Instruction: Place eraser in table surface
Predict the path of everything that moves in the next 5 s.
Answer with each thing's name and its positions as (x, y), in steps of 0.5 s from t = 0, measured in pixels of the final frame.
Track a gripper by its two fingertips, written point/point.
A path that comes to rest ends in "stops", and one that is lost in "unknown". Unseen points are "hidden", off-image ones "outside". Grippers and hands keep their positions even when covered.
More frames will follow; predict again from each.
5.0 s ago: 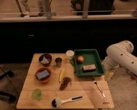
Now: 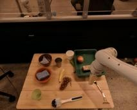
robot's right gripper: (90, 83)/(89, 69) (88, 84)/(87, 70) (86, 84)/(85, 70) (88, 80)/(88, 67) (91, 74)/(89, 61) (91, 73)/(88, 61) (91, 72)/(87, 60) (91, 72)/(88, 60) (92, 72)/(88, 61) (91, 72)/(89, 64) (91, 72)/(88, 65)

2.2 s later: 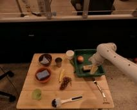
wooden block eraser: (89, 68) (89, 68) (89, 68) (89, 68) (89, 68) (89, 68) (89, 69) (89, 70) (89, 71) (89, 72) (89, 73)
robot's right gripper: (91, 73)/(89, 61) (91, 73)/(87, 60) (91, 72)/(88, 60) (92, 72)/(88, 61) (92, 72)/(88, 62) (90, 71)/(88, 65) (91, 73)/(89, 65) (91, 68)/(90, 67) (91, 69)/(90, 68) (91, 70)/(91, 69) (90, 71)/(90, 70)

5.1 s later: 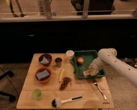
wooden block eraser: (89, 73) (89, 74) (90, 69) (90, 68) (87, 73) (84, 81) (82, 86) (81, 89) (81, 90) stops
robot's right gripper: (90, 72)/(90, 71) (90, 74)/(89, 73) (91, 68)/(91, 67) (91, 67)/(91, 66) (89, 72)/(89, 71) (85, 79)/(85, 78) (82, 85)/(82, 84) (81, 88)/(81, 87) (83, 91)/(82, 87) (84, 95)/(82, 82) (85, 96)/(82, 80)

